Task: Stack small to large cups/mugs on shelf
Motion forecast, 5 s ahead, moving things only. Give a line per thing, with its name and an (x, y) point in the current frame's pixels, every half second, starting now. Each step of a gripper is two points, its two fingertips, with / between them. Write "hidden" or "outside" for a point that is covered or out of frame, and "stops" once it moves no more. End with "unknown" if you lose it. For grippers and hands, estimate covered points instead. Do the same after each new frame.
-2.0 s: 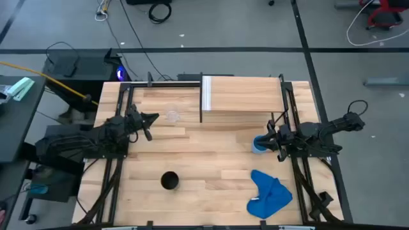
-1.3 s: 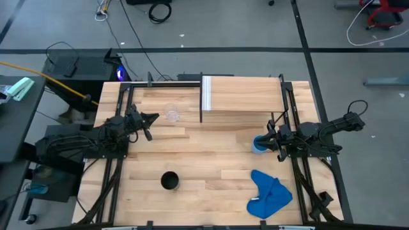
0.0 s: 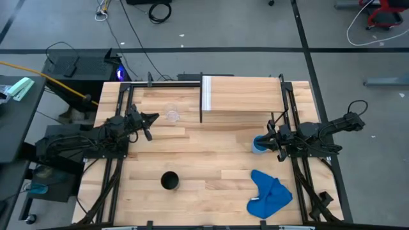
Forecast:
robot's left gripper: (159, 114)/(159, 115) (158, 114)/(159, 115) (158, 114)/(159, 115) (158, 110)/(158, 111) (146, 98)/(146, 98) (103, 66)/(103, 67) (118, 61)/(119, 61) (150, 77)/(151, 77) (162, 93)/(165, 95) (163, 100)/(167, 102) (162, 106)/(167, 109)

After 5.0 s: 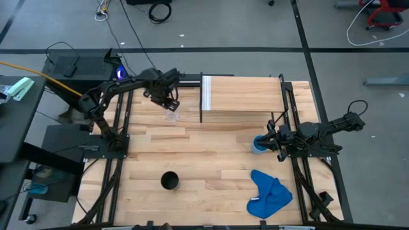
clear plastic cup: (172, 113) (172, 113) (172, 113) (176, 103) (181, 93) (192, 94) (215, 120) (227, 136) (227, 141) (225, 143) (222, 144)
robot's left gripper: (162, 106)/(167, 109) (163, 108)/(168, 110) (165, 107)/(166, 108) (167, 108)/(167, 108) (168, 88)/(168, 89) (182, 86)/(182, 86) (208, 110)/(208, 110) (222, 131)/(222, 131) (221, 133)/(221, 133) (220, 134)/(220, 134) (217, 135)/(217, 135)

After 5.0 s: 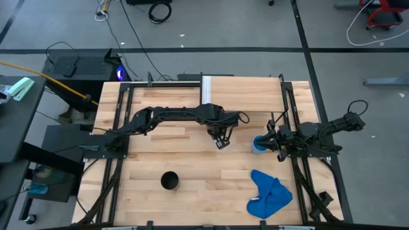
black cup: (170, 181) (170, 181) (170, 181) (170, 181) (170, 181) (170, 181) (170, 181) (170, 181) (170, 181) (174, 181) (190, 178)
robot's left gripper: (217, 135)/(217, 135) (215, 135)/(215, 136) (215, 135)/(217, 137) (214, 134)/(217, 138) (200, 132)/(203, 137) (192, 152)/(195, 156) (152, 166)/(155, 169) (161, 169)/(166, 173) (162, 172)/(167, 176) (166, 177)/(168, 178) (181, 171)/(181, 172)

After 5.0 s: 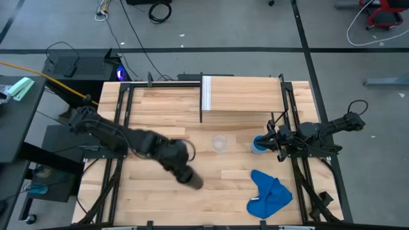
black cup: (190, 178) (226, 149) (224, 161) (222, 163) stops
robot's left gripper: (181, 171)/(181, 172) (213, 141)/(213, 141) (216, 151)/(216, 152) (211, 158)/(211, 158) (212, 156)/(212, 156) (212, 158)/(212, 158) (214, 157)/(216, 160) (214, 158)/(217, 161) (212, 153)/(215, 157) (192, 124)/(195, 127) (176, 91)/(179, 93)
robot's right gripper: (256, 144)/(256, 141) (256, 144)/(255, 141) (256, 144)/(255, 141) (256, 144)/(255, 141) (256, 144)/(255, 141) (256, 144)/(255, 141) (256, 144)/(255, 141) (256, 144)/(255, 141) (256, 143)/(255, 141) (262, 136)/(261, 134) (281, 121)/(278, 120)

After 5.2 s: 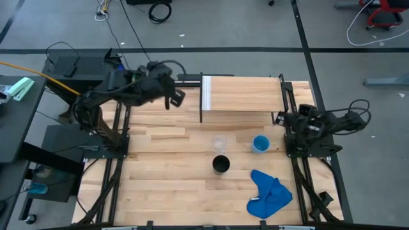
robot's left gripper: (171, 80)/(174, 82) (160, 68)/(163, 69) (165, 95)/(165, 95) (173, 120)/(173, 121) (166, 141)/(167, 141) (159, 145)/(160, 145) stops
robot's right gripper: (288, 116)/(284, 116) (306, 103)/(303, 100) (265, 101)/(265, 98) (241, 119)/(242, 117) (228, 133)/(229, 130) (222, 136)/(224, 133) (222, 138)/(224, 135) stops

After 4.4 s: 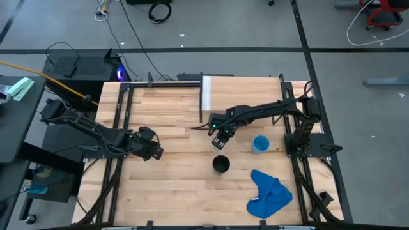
clear plastic cup: (220, 144) (220, 144) (221, 144) (225, 138) (244, 108) (260, 85) (267, 90) (270, 91) (268, 91) (268, 94) (268, 95)
robot's right gripper: (220, 140)/(222, 138) (220, 139)/(222, 136) (221, 138)/(222, 137) (227, 136)/(227, 136) (250, 101)/(250, 101) (271, 74)/(271, 74) (276, 83)/(276, 83) (276, 82)/(276, 82) (275, 83)/(275, 83) stops

